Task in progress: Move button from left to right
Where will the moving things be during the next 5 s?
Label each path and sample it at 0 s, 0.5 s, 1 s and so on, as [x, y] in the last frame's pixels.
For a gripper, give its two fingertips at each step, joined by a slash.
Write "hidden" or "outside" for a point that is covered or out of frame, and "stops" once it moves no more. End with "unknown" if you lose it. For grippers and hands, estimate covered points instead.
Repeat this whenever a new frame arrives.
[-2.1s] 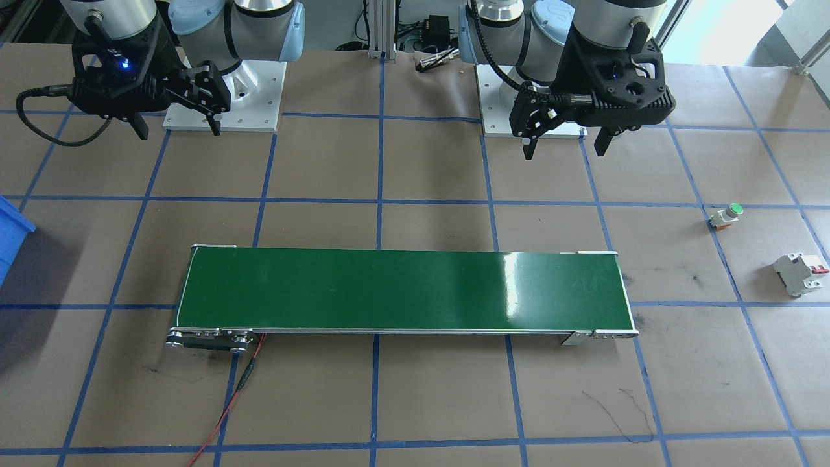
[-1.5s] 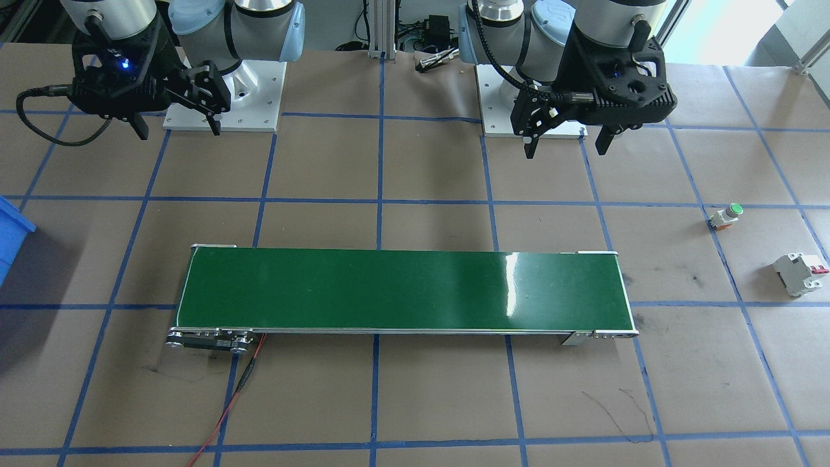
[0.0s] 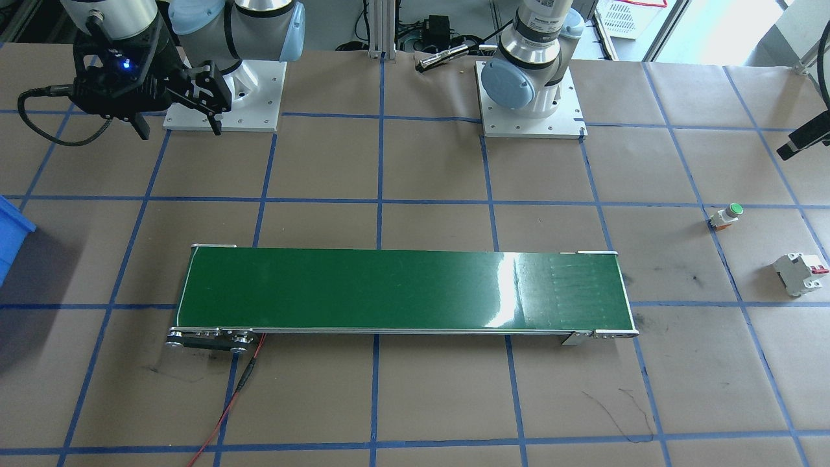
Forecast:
green push button with white body: [726, 215] [726, 215] [726, 215] [726, 215] [726, 215] [726, 215] [726, 214] [726, 212] [726, 210] [703, 223] [676, 236]
right gripper: [782, 157]/[829, 158] [746, 191]/[794, 193] [731, 201]/[773, 204] [723, 204]/[757, 209] [716, 208]/[743, 213] [714, 212]/[735, 217] [713, 213]/[731, 218] [713, 211]/[731, 216] [712, 209]/[730, 214] [688, 221]/[707, 226] [661, 235]/[680, 240]

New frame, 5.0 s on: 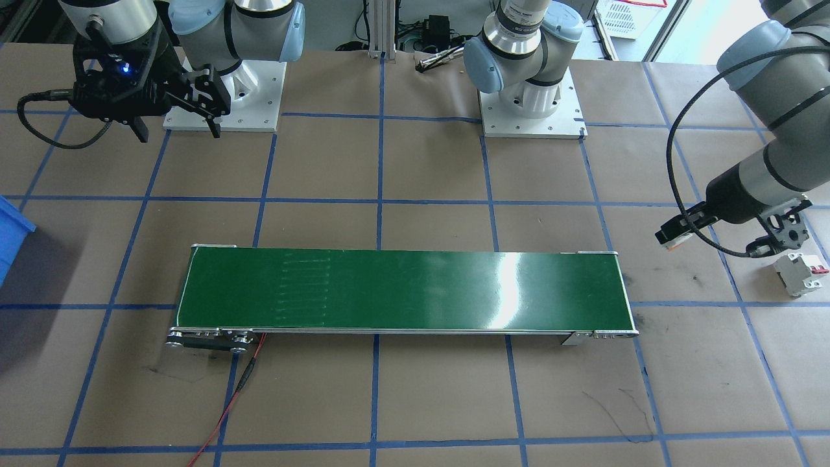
green push button with white body: [674, 237] [643, 250] [612, 262] [588, 272] [582, 275] [576, 277] [565, 279] [547, 279] [526, 279] [498, 279] [469, 279]
left gripper: [144, 141]/[217, 137] [145, 142]/[218, 137] [146, 142]/[219, 137] [147, 143]/[219, 137] [147, 143]/[219, 137] [147, 143]/[219, 137] [147, 143]/[219, 138] [147, 143]/[220, 138] [149, 150]/[221, 144] [157, 190]/[227, 183] [174, 241]/[236, 231]
right gripper: [659, 236]/[678, 241] [631, 247]/[646, 257] [603, 257]/[614, 273] [582, 265]/[590, 285] [577, 268]/[583, 287] [571, 270]/[577, 289] [568, 269]/[573, 293] [570, 262]/[571, 299] [575, 259]/[583, 302] [605, 278]/[679, 291] [613, 266]/[706, 253]

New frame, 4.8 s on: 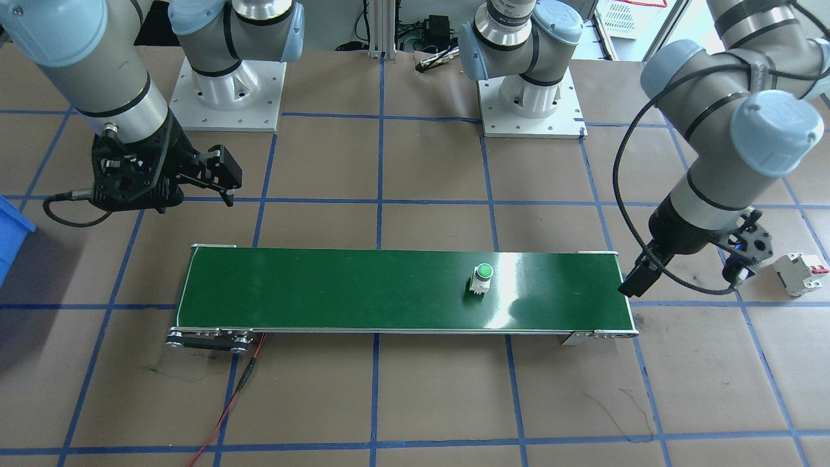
green push button with white body: [481, 279] [453, 279] [424, 278] [396, 278] [367, 277] [338, 277] [308, 277] [273, 279] [239, 282] [161, 272] [43, 246]
left gripper: [162, 213]/[231, 205] [191, 280]/[244, 266] [202, 298]/[257, 282] [209, 302]/[270, 284] [217, 302]/[284, 284] [227, 300]/[297, 281] [235, 298]/[306, 279] [226, 296]/[280, 279] [217, 294]/[254, 280] [154, 280]/[180, 268] [36, 252]/[61, 244]
right gripper: [622, 289]/[734, 284] [600, 233]/[666, 210] [581, 201]/[641, 179] [563, 175]/[627, 160] [554, 164]/[620, 152] stops

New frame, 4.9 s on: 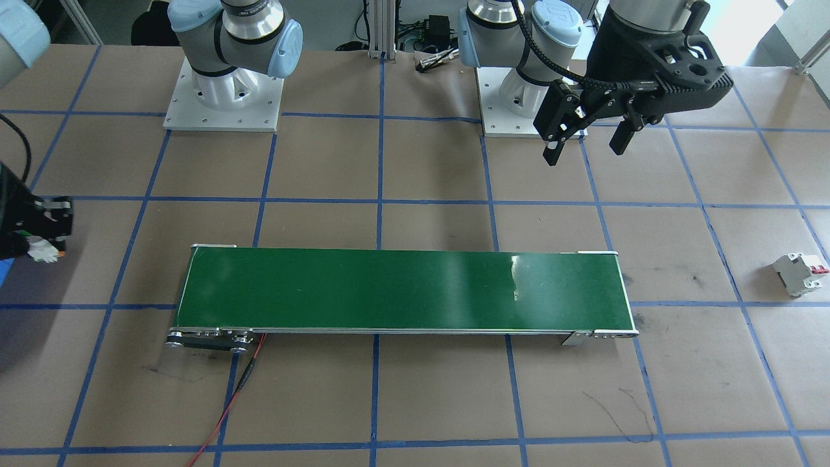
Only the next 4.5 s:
left gripper: [36, 252]/[61, 244] outside outside outside outside outside outside outside outside [114, 176]/[196, 170]

